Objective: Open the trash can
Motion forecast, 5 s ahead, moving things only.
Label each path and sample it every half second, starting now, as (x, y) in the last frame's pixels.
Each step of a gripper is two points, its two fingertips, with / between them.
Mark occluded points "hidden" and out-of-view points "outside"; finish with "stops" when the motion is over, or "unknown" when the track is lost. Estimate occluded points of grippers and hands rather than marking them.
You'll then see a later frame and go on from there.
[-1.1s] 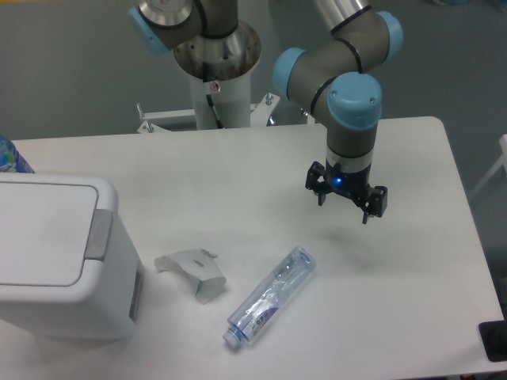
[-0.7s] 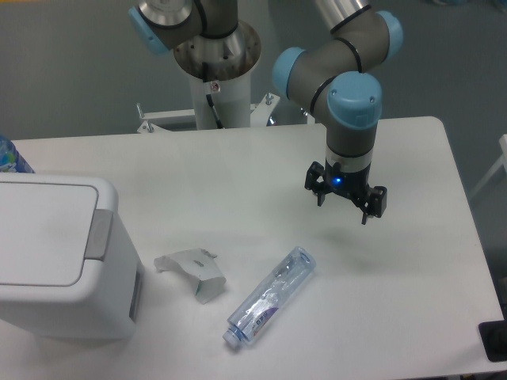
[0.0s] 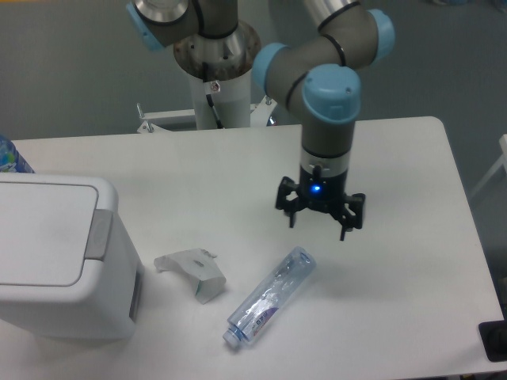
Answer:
gripper: (343, 237)/(297, 224) (294, 238)/(241, 233) (226, 241)/(163, 238) (165, 241)/(98, 235) (168, 250)/(104, 245) (169, 251)/(106, 246) (170, 250)/(107, 245) (170, 251)/(107, 246) (170, 251)/(107, 247) (179, 250)/(115, 246) (306, 247)/(249, 249)

